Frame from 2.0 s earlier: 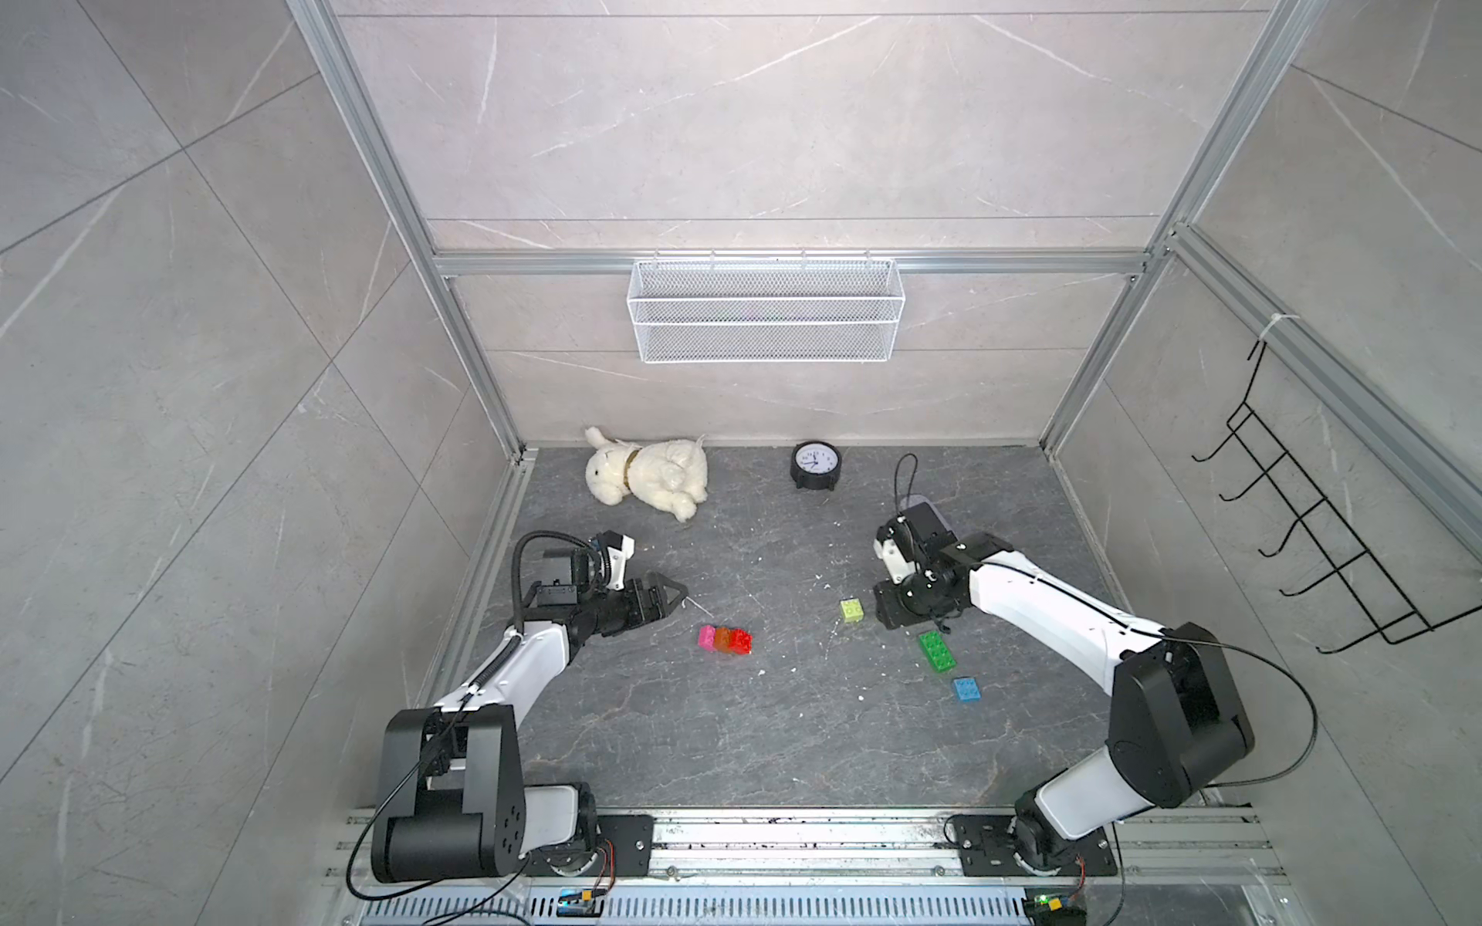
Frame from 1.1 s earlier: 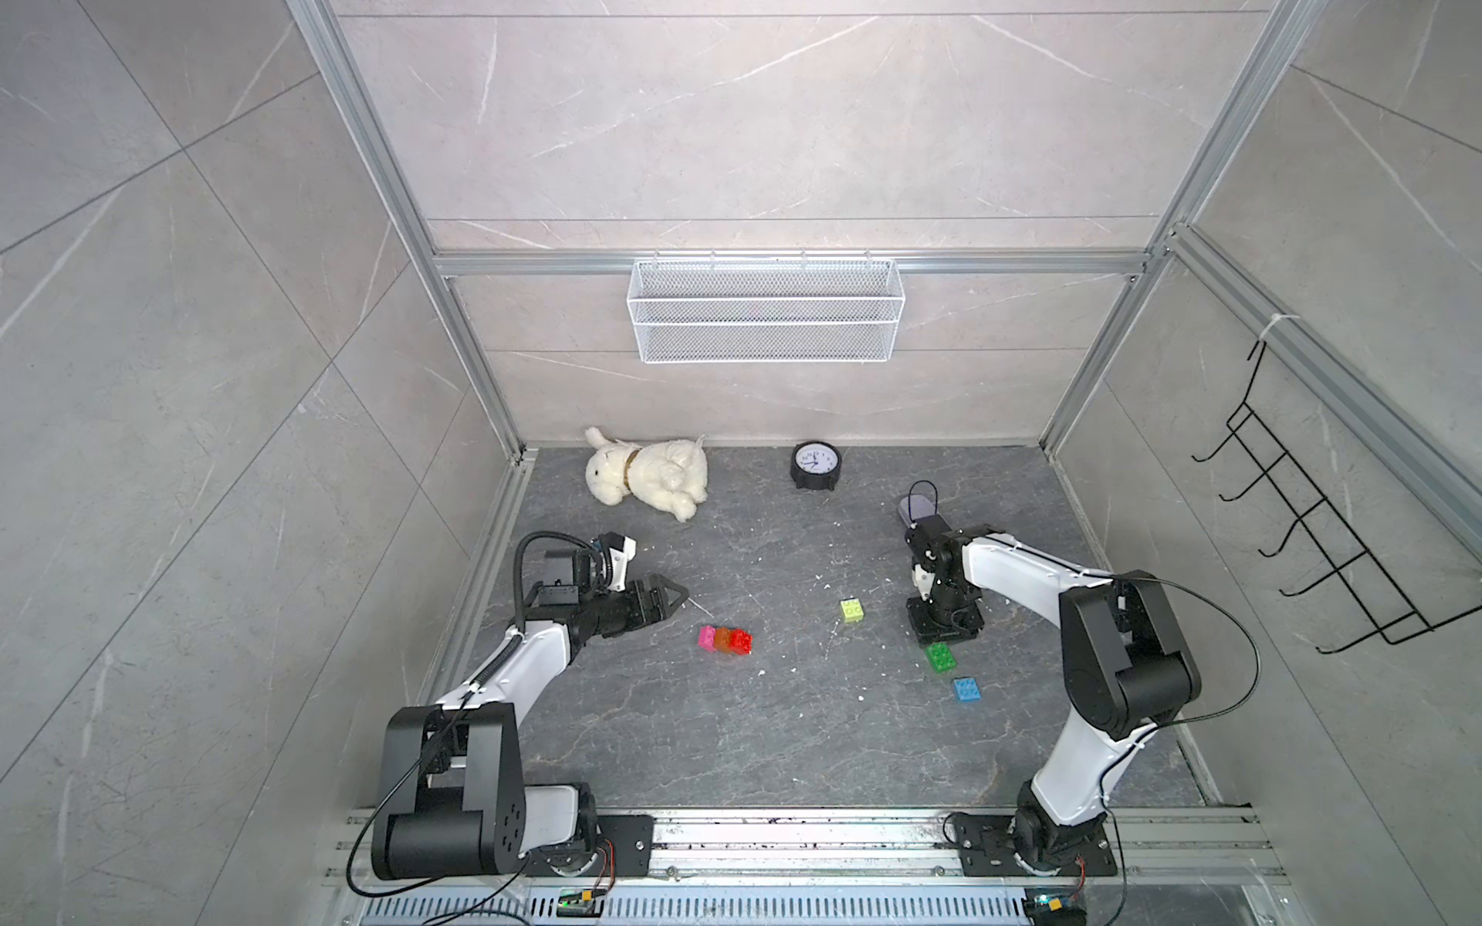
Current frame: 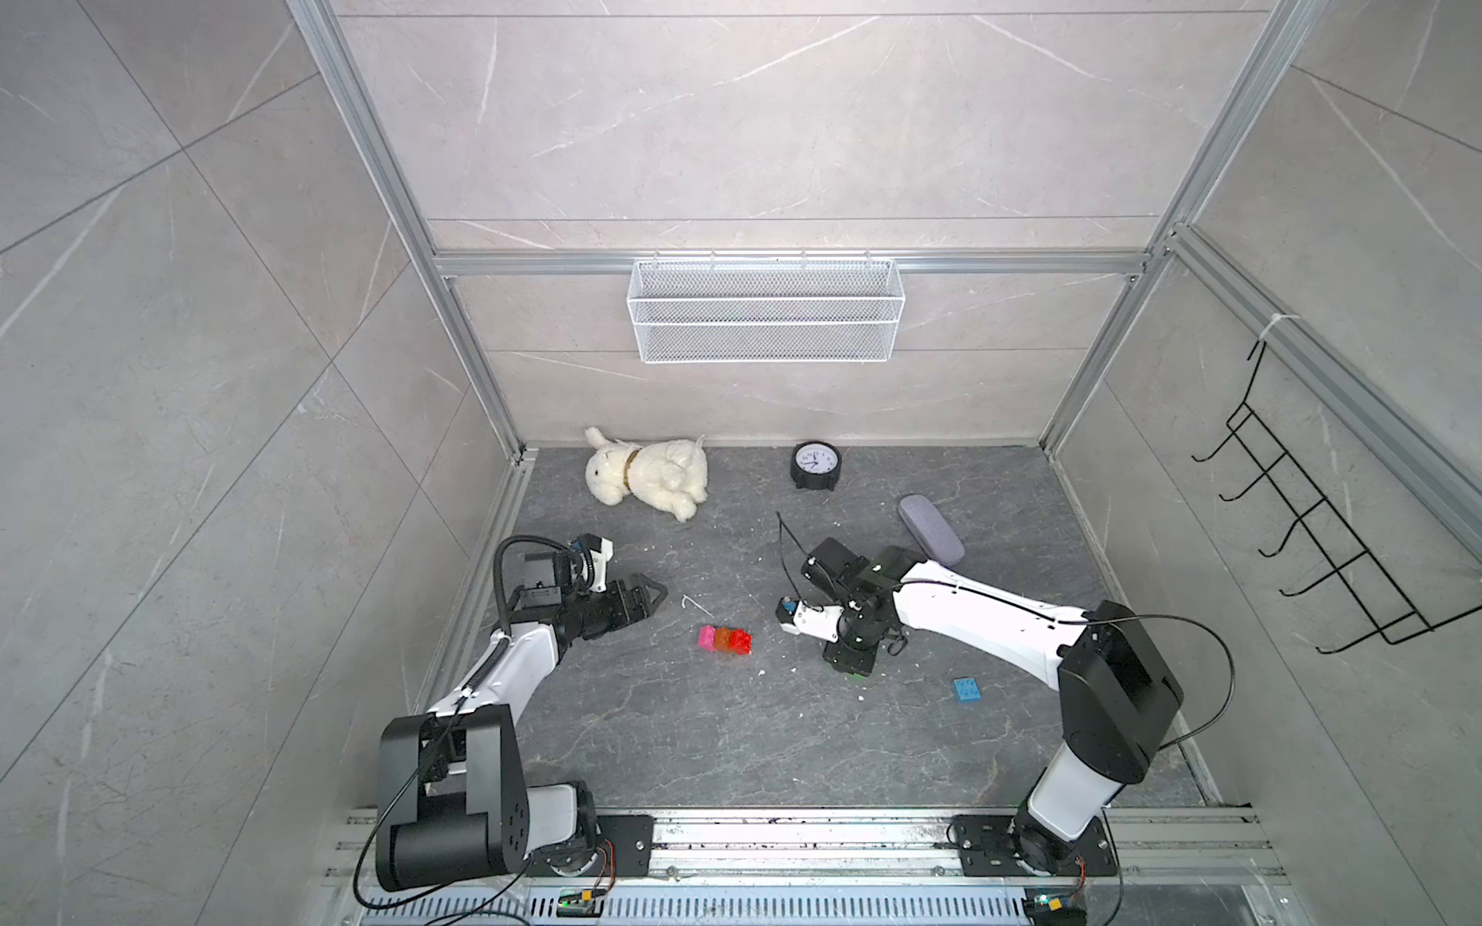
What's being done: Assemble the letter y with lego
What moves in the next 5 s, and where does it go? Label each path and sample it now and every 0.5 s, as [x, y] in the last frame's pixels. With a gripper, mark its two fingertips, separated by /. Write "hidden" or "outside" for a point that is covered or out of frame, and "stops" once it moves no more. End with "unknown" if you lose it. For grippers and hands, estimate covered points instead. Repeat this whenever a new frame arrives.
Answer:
robot's right gripper: [840, 667]/[845, 649] [842, 693]/[840, 673] [834, 682]/[840, 648] [841, 600]/[870, 593] [839, 604]/[866, 600] [844, 612]/[864, 608] [844, 624]/[859, 614] [837, 670]/[840, 651] [830, 690]/[830, 672] stops

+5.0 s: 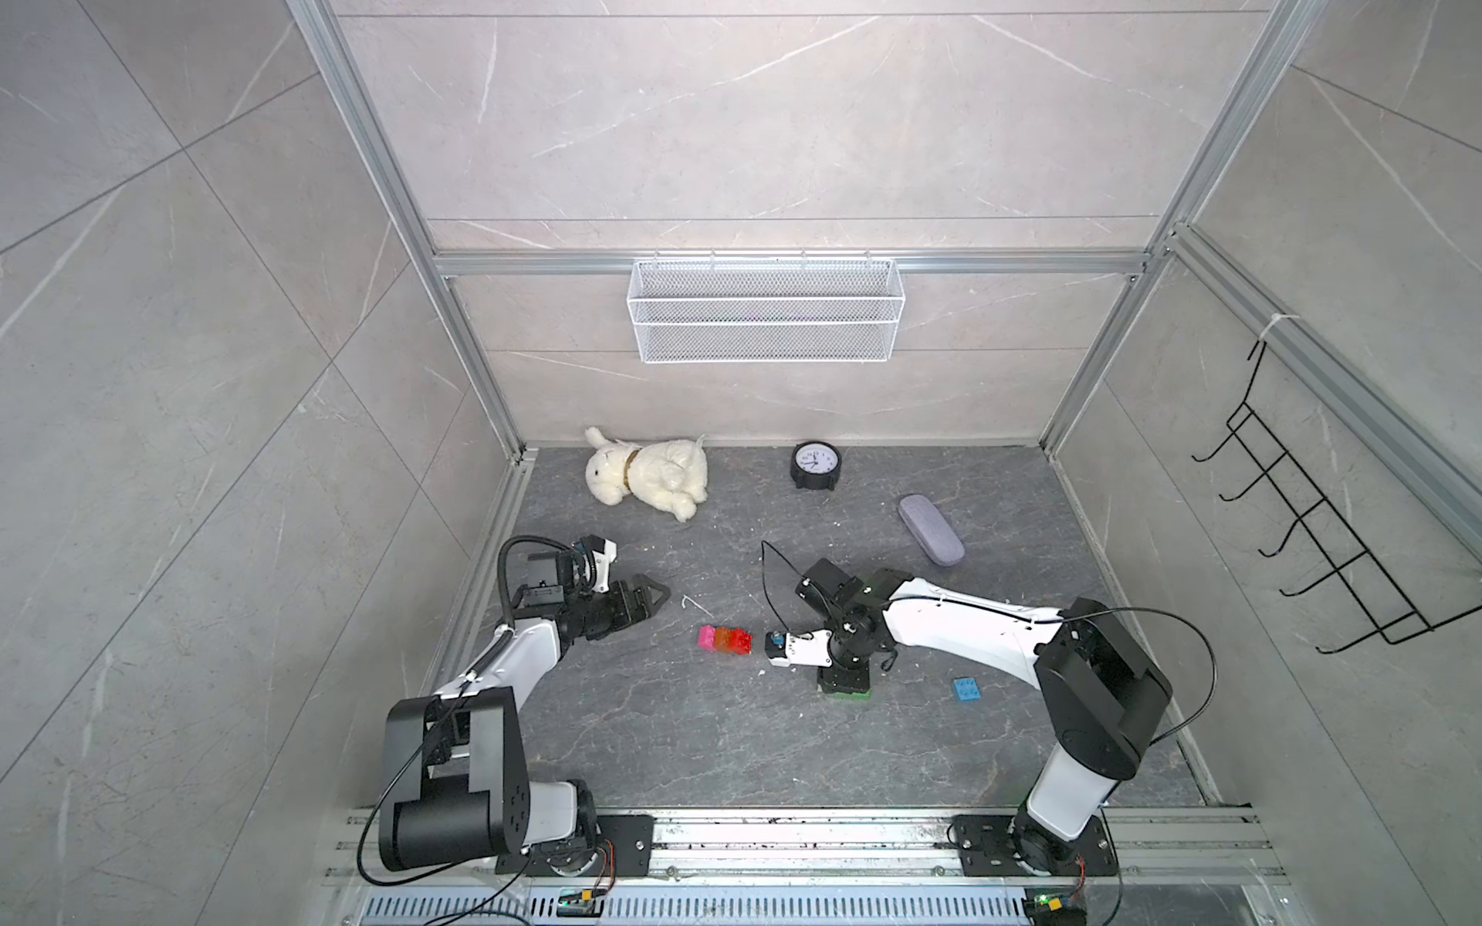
robot's right gripper: [829, 689]/[829, 671] [828, 687]/[830, 669] [824, 676]/[831, 640] [886, 634]/[920, 627] [948, 676]/[989, 684] [944, 682]/[974, 686] [941, 687]/[967, 691] [944, 693]/[966, 696] [892, 646]/[909, 639] [873, 675]/[877, 657] [874, 691]/[875, 672]

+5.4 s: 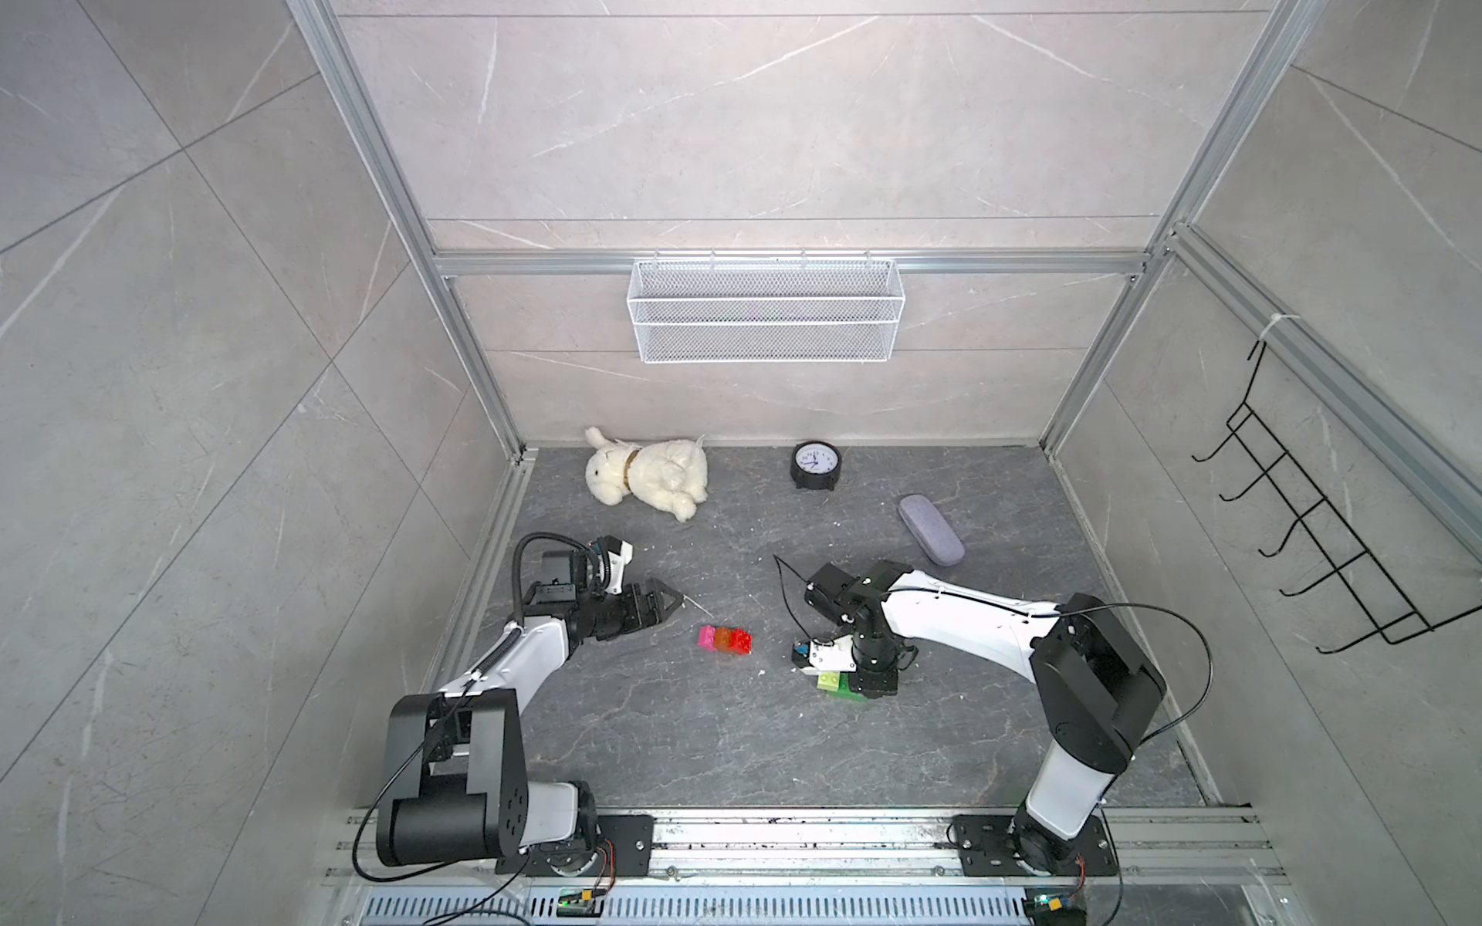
long green lego brick: [848, 688] [847, 687] [858, 678] [887, 662] stops
small lime lego brick: [829, 678] [828, 677] [841, 666] [874, 646] [877, 646] [876, 648] [875, 648] [875, 649] [873, 651] [873, 651] hidden
robot's left gripper: [646, 611]/[681, 599] [646, 613]/[682, 600] [646, 613]/[682, 600] [664, 604]/[697, 593] [684, 610]/[716, 598] [714, 622]/[743, 606] [734, 635]/[763, 622] [710, 632]/[742, 620] [705, 659]/[733, 649] stops
robot's right gripper: [873, 695]/[873, 676] [874, 696]/[874, 678] [889, 687]/[893, 670] [906, 678]/[919, 648] [836, 604]/[868, 585] [813, 608]/[845, 607] [800, 613]/[831, 615] [791, 612]/[821, 616] [782, 612]/[811, 618] [781, 614]/[810, 620] [764, 622]/[794, 633]

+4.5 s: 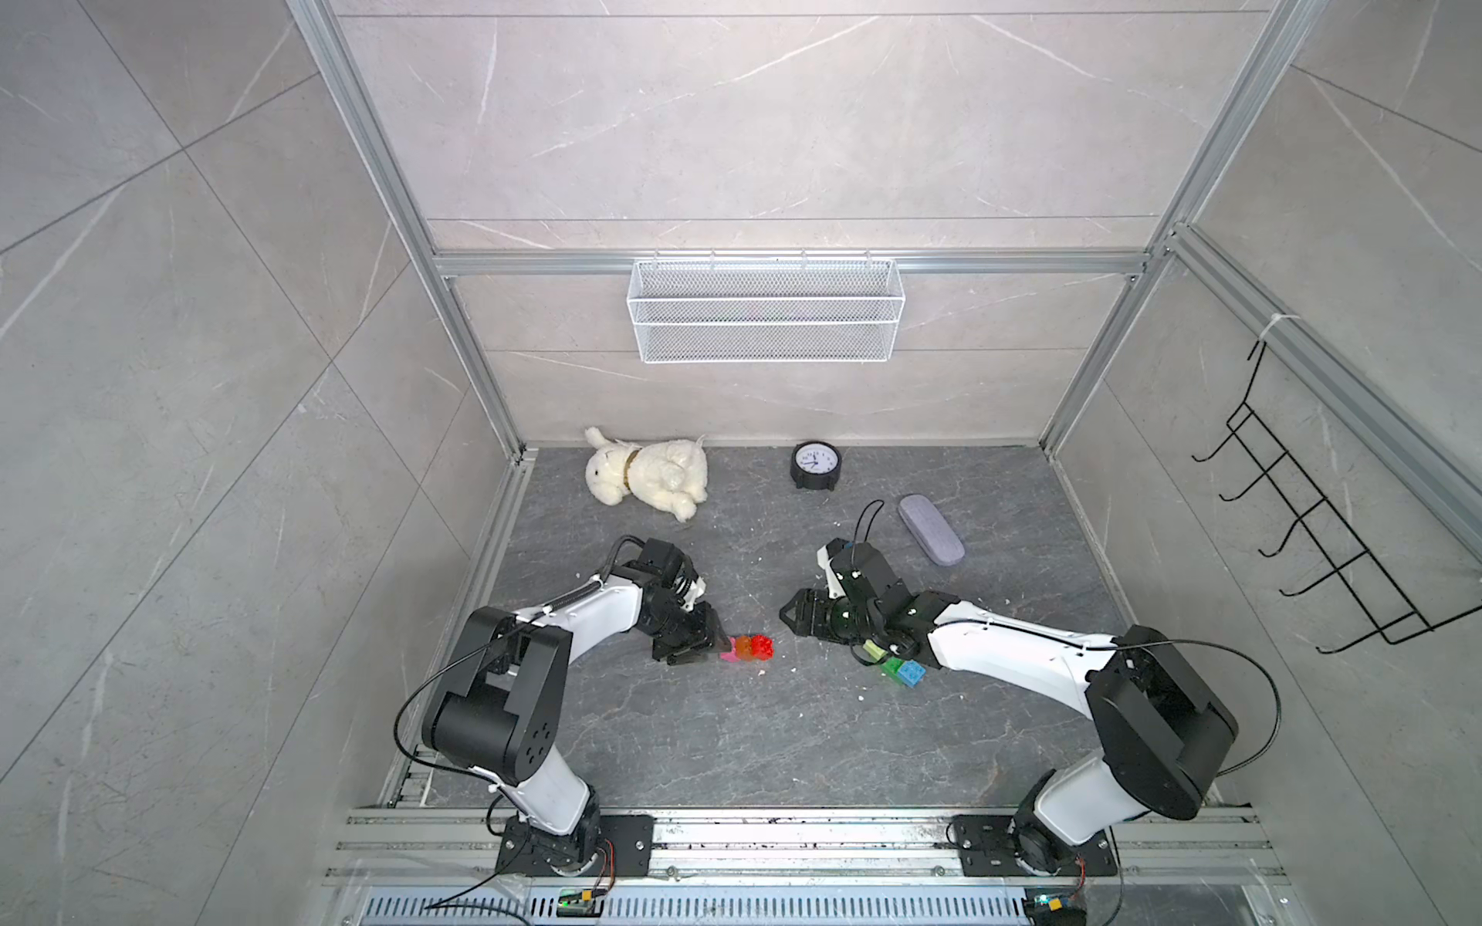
robot's right gripper: [781, 614]/[810, 620] [764, 622]/[794, 633] [746, 620]/[772, 634] [733, 621]/[753, 635] [727, 621]/[746, 633] [728, 623]/[746, 635] stops

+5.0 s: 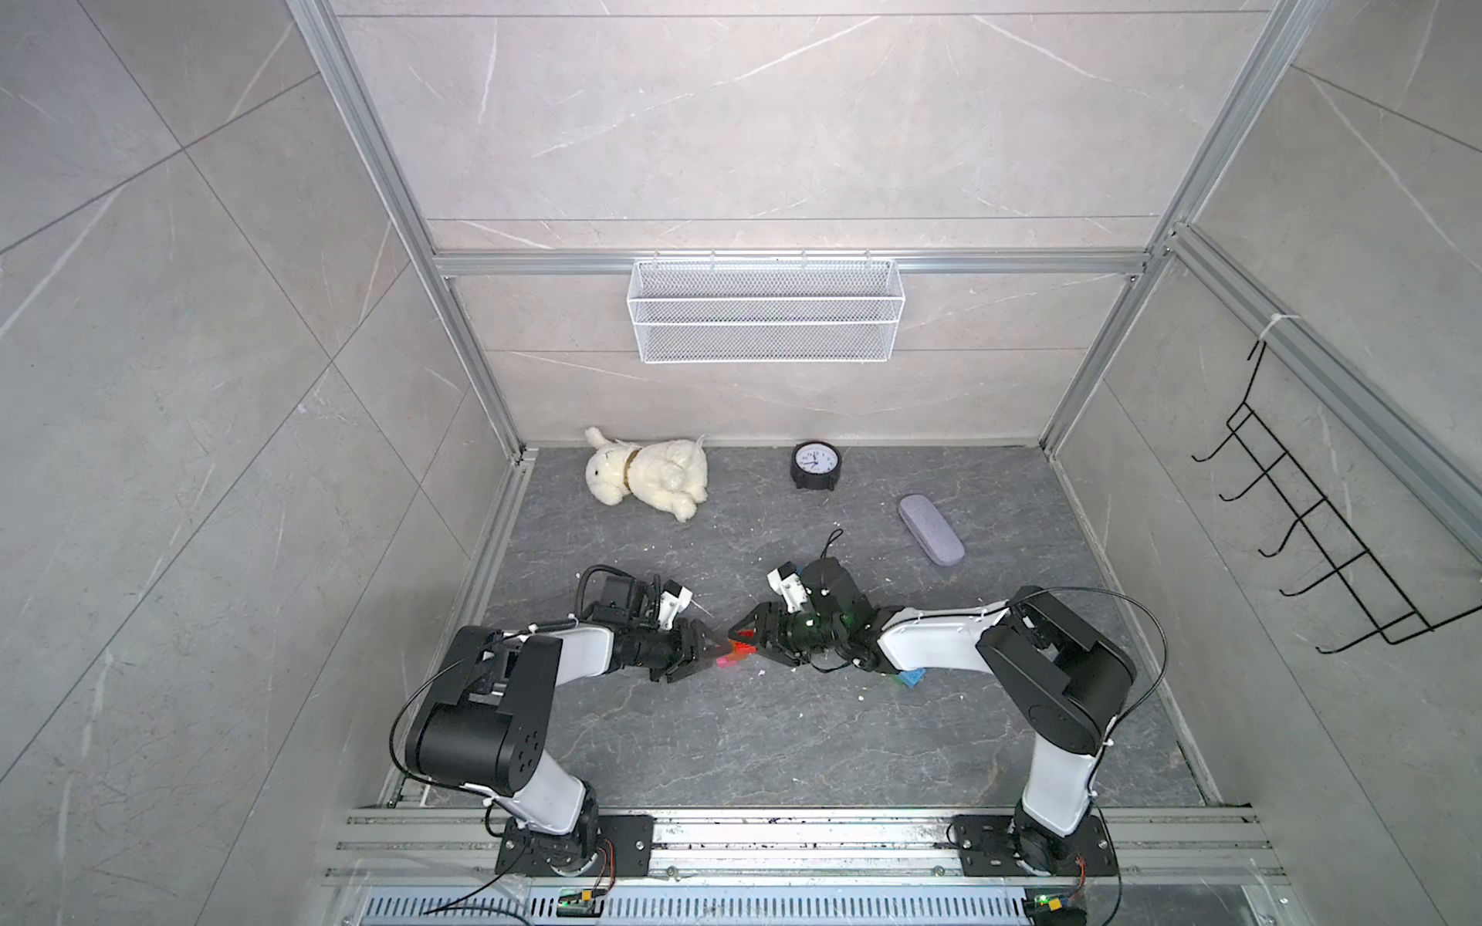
red, orange and pink lego assembly: [739, 648] [739, 648] [739, 648] [747, 651] [757, 653] [765, 655] [769, 653] stops
robot's left gripper: [712, 663]/[730, 651] [714, 661]/[730, 651] [719, 659]/[734, 651] [729, 663]/[743, 655] [736, 665]/[750, 657] [745, 665]/[759, 656] [751, 662]/[765, 653] stops
robot's right gripper: [729, 634]/[748, 646] [730, 637]/[750, 649] [747, 627]/[769, 638] [785, 627]/[811, 636] [843, 627]/[877, 621] [883, 640]/[913, 624] [885, 656]/[910, 637] [887, 670]/[911, 651] [885, 671]/[908, 654] [885, 669]/[904, 656] [885, 658]/[901, 646]

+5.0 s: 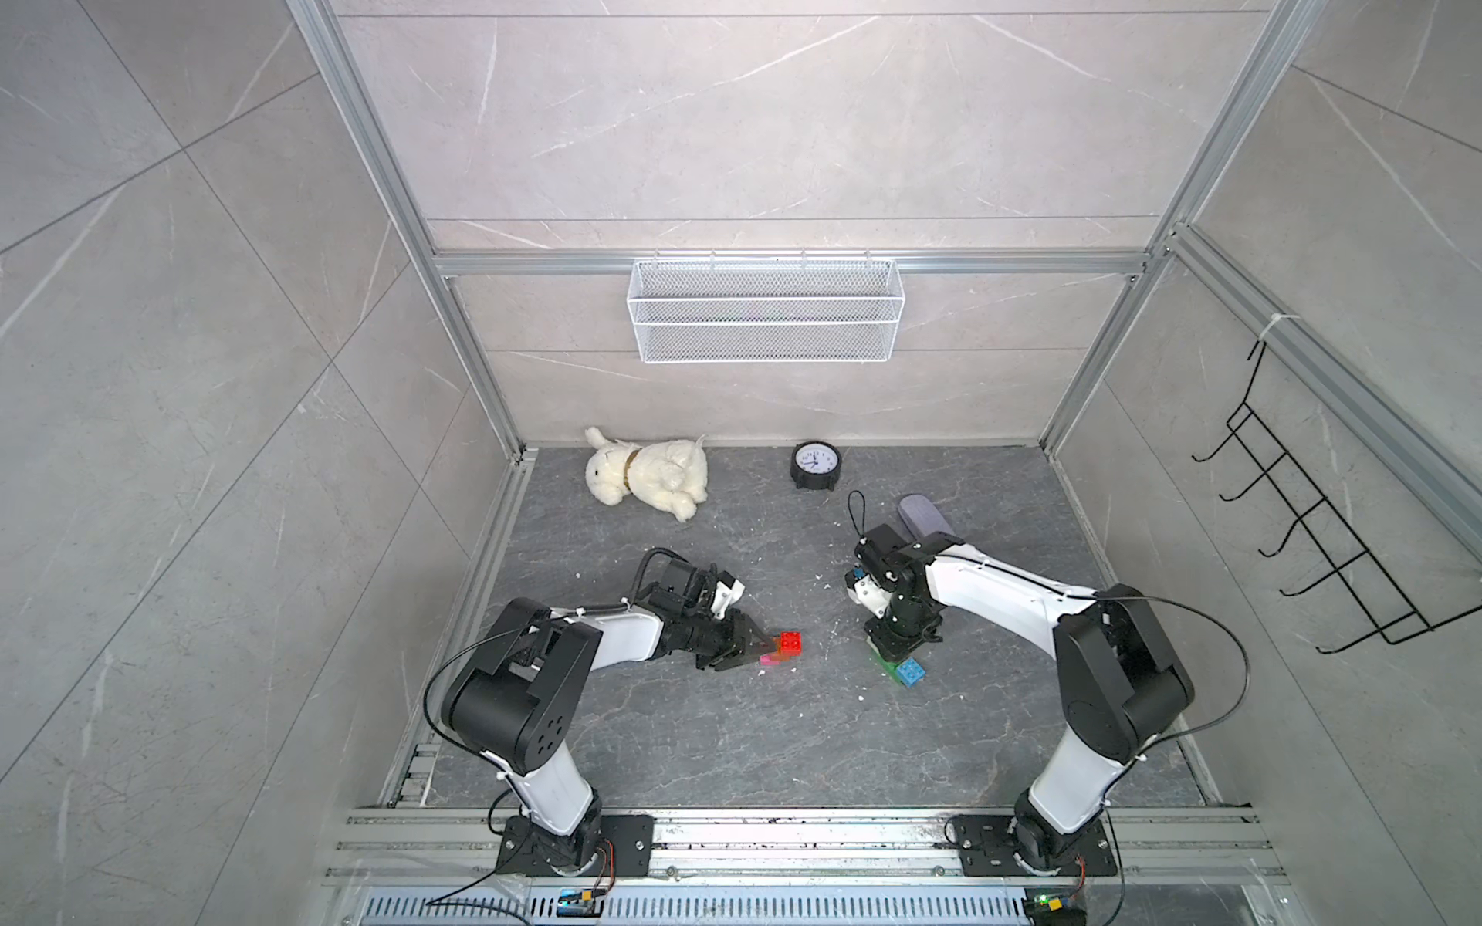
robot's right gripper: [885, 658]/[901, 646] [878, 641]/[894, 628] [843, 628]/[856, 612] [836, 634]/[849, 616] [880, 653]/[906, 643] [882, 655]/[910, 647] [883, 664]/[905, 658] [882, 664]/[902, 658] [881, 664]/[902, 658] [883, 663]/[900, 658] [871, 639]/[885, 630]

